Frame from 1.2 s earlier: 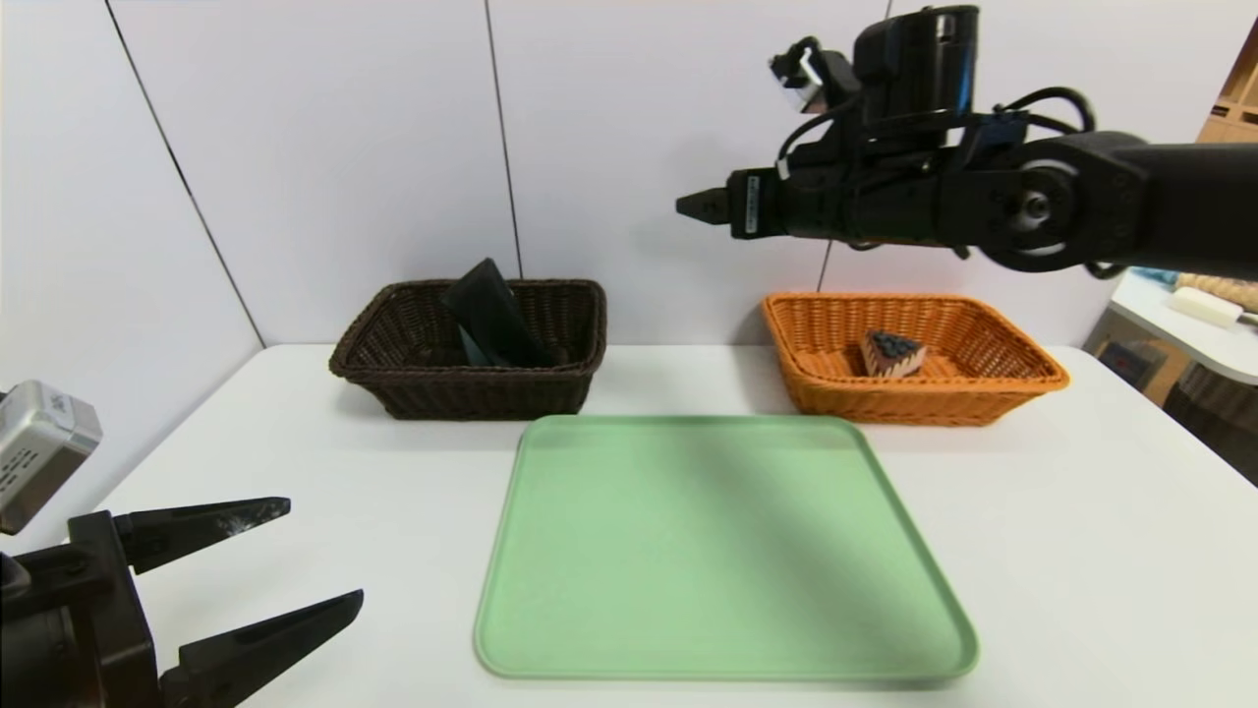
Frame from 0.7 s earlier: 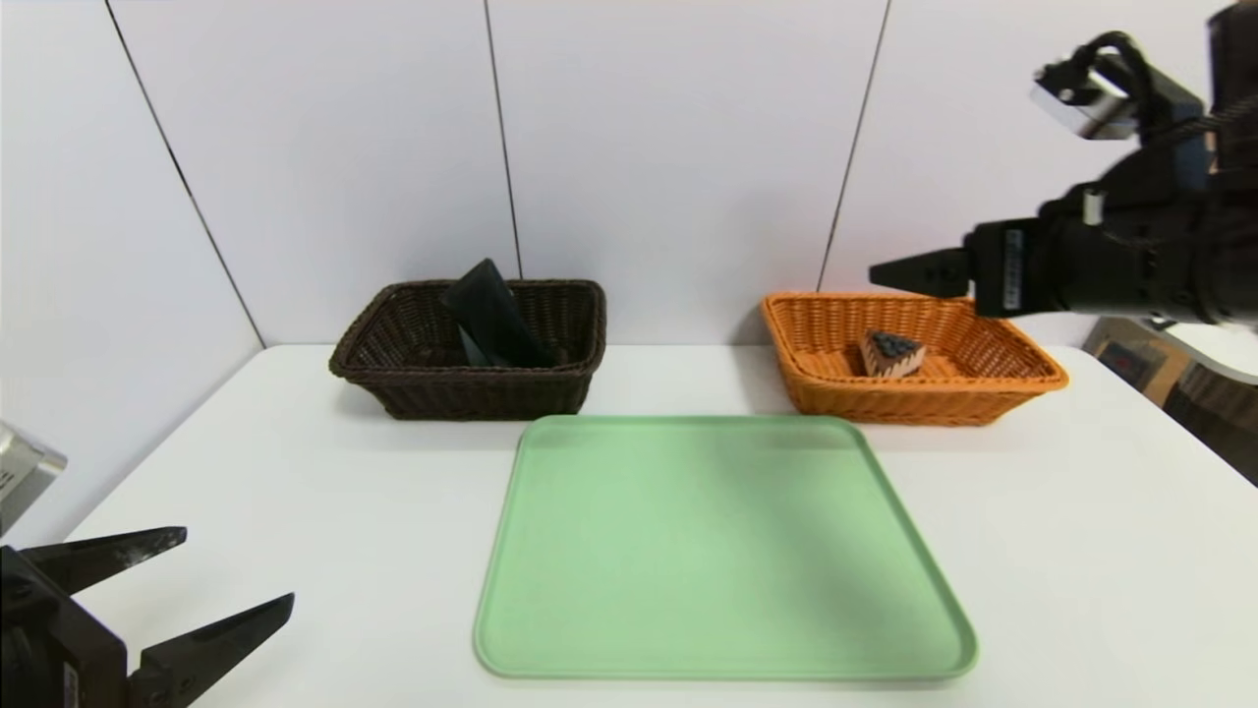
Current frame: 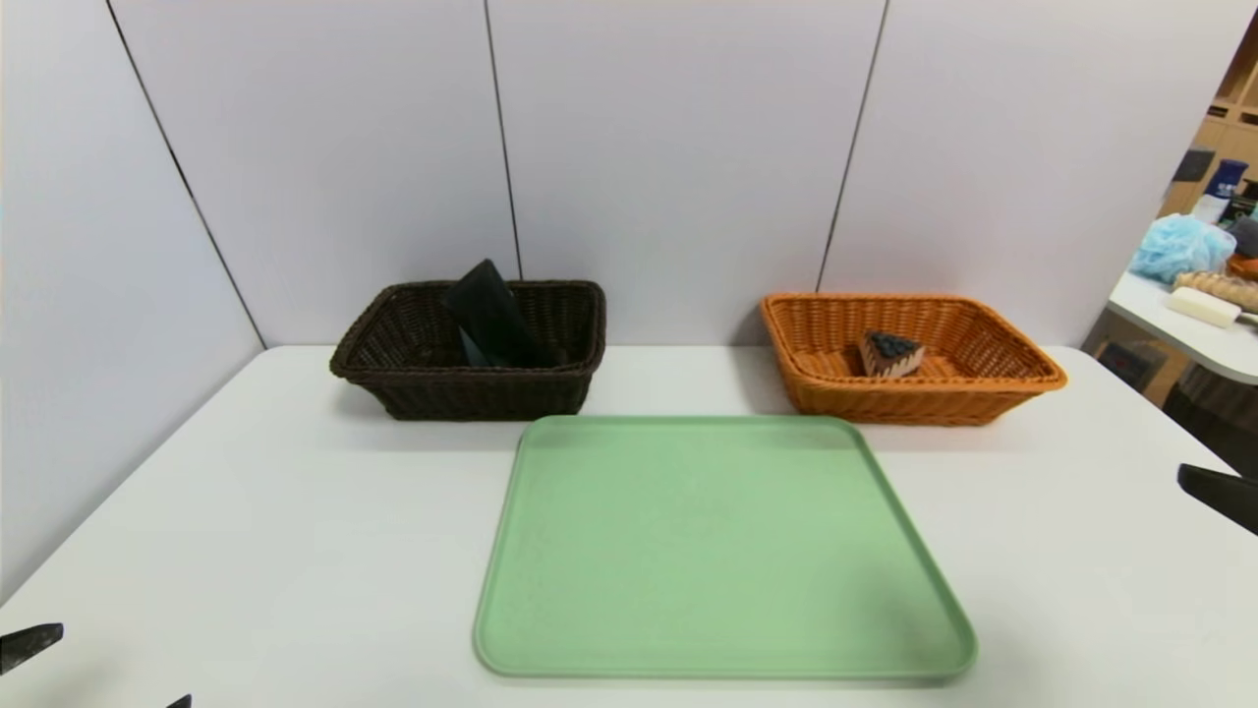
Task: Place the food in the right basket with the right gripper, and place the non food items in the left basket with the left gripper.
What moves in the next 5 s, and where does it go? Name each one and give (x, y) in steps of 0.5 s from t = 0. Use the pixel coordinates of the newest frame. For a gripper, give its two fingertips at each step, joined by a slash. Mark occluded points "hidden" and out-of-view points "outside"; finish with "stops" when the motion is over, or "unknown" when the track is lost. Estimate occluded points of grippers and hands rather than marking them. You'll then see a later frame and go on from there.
robot's left gripper: (56, 638)/(184, 697) (7, 699)/outside outside outside outside outside outside outside outside outside outside
robot's right gripper: (1198, 460)/outside outside outside outside outside outside outside outside outside outside outside

